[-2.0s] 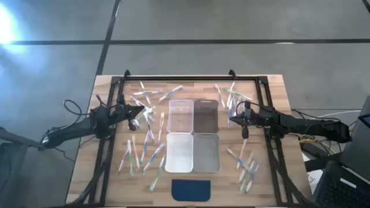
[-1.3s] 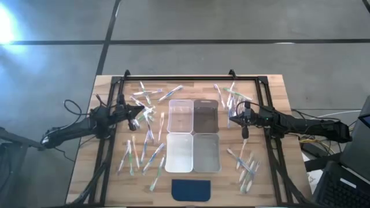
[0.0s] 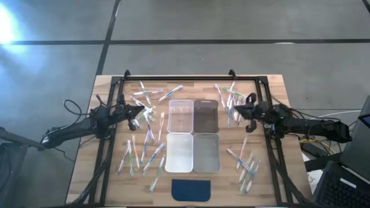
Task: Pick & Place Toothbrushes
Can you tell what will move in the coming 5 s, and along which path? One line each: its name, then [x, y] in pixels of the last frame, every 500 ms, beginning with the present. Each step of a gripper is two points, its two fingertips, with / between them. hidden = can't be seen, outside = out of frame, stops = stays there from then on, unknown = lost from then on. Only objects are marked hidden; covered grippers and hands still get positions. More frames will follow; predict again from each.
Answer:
robot's right gripper: [235, 106]/[235, 106] [245, 98]/[245, 98] [217, 107]/[217, 107] [218, 130]/[218, 130] [226, 140]/[226, 140] [240, 153]/[240, 153] [246, 161]/[246, 161] [243, 164]/[246, 161] [242, 165]/[245, 160] [241, 169]/[245, 163] [243, 167]/[244, 165]

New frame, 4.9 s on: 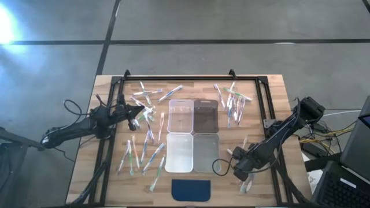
blue wrapped toothbrush: [241, 161] [240, 162] [243, 159] [234, 151] [225, 141] [216, 135] [210, 132] [207, 140] [205, 148] [206, 151] [207, 153]
robot's right gripper: [242, 167]/[244, 164] [243, 166]/[243, 165] [247, 161]/[248, 160] [239, 155]/[239, 154] [225, 145]/[226, 144] [216, 141]/[217, 140] [211, 139]/[211, 138] [207, 145]/[208, 144] [206, 152]/[207, 151] [206, 155]/[207, 154] [207, 156]/[208, 156]

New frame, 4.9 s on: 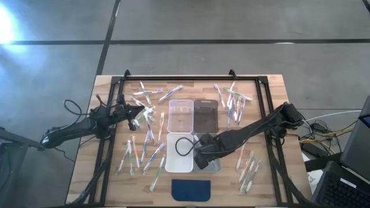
robot's right gripper: [207, 155]/[208, 155] [208, 156]/[209, 156] [208, 157]/[209, 156] [207, 157]/[208, 156] [207, 157]/[208, 156] [204, 158]/[208, 156] [203, 157]/[207, 154] [222, 158]/[224, 157] [234, 157]/[238, 156] [239, 156]/[246, 156] [238, 157]/[244, 157]

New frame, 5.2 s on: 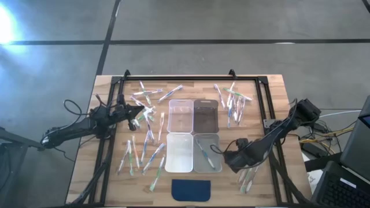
orange wrapped toothbrush: [242, 153] [242, 153] [240, 154] [238, 146] [233, 134] [222, 117] [213, 108] [211, 108] [210, 111] [209, 113] [207, 116]
robot's right gripper: [236, 159]/[241, 159] [238, 159]/[240, 158] [237, 157]/[238, 157] [232, 151]/[233, 151] [229, 140]/[230, 140] [218, 121]/[218, 121] [214, 114]/[215, 114] [212, 114]/[212, 114] [210, 116]/[210, 116] [209, 118]/[209, 118] [208, 119]/[208, 119]

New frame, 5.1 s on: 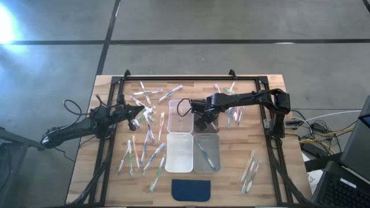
robot's right gripper: [208, 120]/[208, 120] [208, 122]/[208, 121] [207, 123]/[208, 122] [203, 122]/[207, 119] [202, 119]/[206, 116] [210, 121]/[211, 119] [222, 119]/[222, 119] [222, 120]/[222, 120] [228, 122]/[228, 122] [232, 124]/[232, 124] [232, 124]/[232, 124]

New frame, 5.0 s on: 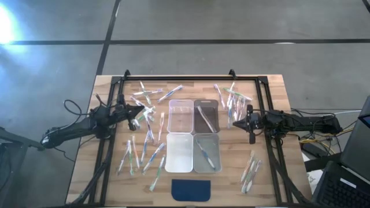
robot's left gripper: [145, 107]/[145, 108] [145, 107]/[145, 108] [145, 107]/[145, 108] [145, 107]/[145, 108] [143, 105]/[144, 105] [144, 105]/[145, 108] [147, 106]/[148, 112] [141, 99]/[144, 103] [136, 95]/[139, 98] [138, 102]/[138, 107] [139, 108]/[138, 112]

